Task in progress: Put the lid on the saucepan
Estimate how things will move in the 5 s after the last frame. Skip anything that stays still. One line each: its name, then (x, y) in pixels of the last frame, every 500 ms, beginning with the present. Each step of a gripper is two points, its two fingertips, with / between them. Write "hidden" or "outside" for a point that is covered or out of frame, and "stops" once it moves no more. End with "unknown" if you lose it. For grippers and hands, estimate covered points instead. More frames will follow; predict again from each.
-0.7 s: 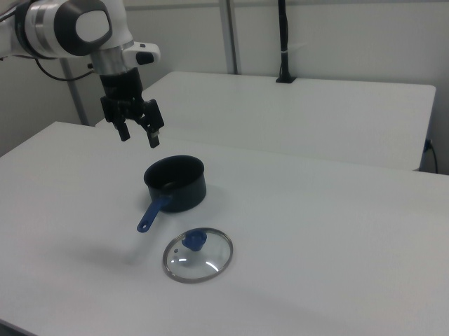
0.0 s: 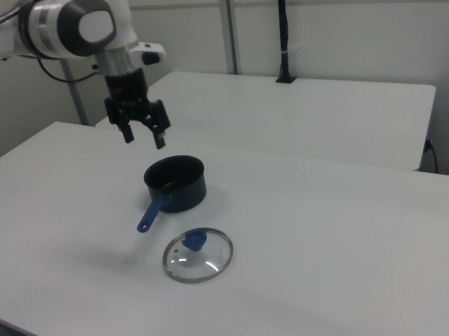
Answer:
glass lid with blue knob: (198, 254) (198, 254) (198, 254) (198, 254) (198, 254) (204, 237) (211, 215) (199, 198) (186, 182) (174, 167) (172, 168)
gripper: (161, 147)/(133, 142) (203, 195)/(166, 190) (213, 236)/(177, 231) (217, 244)/(183, 240) (209, 242)/(177, 237) (205, 245)/(184, 242) (219, 208)/(198, 205) (203, 160)/(183, 160) (177, 154)/(159, 154) (179, 159)/(162, 158) (179, 154)/(162, 153)

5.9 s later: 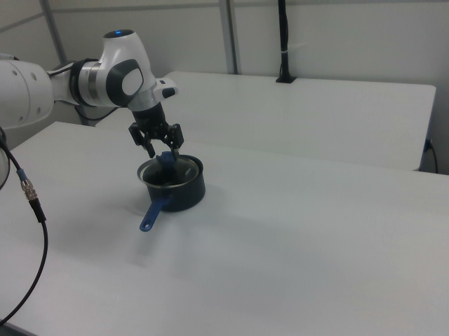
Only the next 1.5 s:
gripper: (177, 158)/(155, 157) (184, 145)/(157, 143) (170, 136)/(141, 133) (150, 138)/(122, 134)

